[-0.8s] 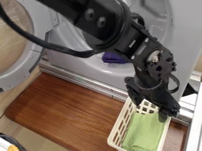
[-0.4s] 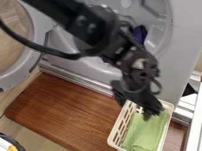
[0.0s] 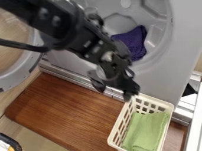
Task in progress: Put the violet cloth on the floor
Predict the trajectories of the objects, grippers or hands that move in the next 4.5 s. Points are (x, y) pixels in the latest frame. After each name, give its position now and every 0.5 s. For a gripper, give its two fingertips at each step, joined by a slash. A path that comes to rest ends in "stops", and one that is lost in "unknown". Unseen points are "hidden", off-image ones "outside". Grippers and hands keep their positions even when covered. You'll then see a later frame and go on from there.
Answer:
violet cloth: (127, 46) (127, 46) (127, 47) (127, 47) (116, 52) (102, 58) (84, 81) (68, 106) (70, 115) (75, 119)
black robot gripper: (102, 92)/(127, 101) (103, 58)/(129, 63) (108, 54)/(127, 56) (114, 54)/(123, 55) (106, 54)/(112, 55) (94, 54)/(100, 55) (77, 76)/(83, 77) (61, 100)/(67, 101) (60, 112)/(67, 112) (64, 119)/(73, 119)

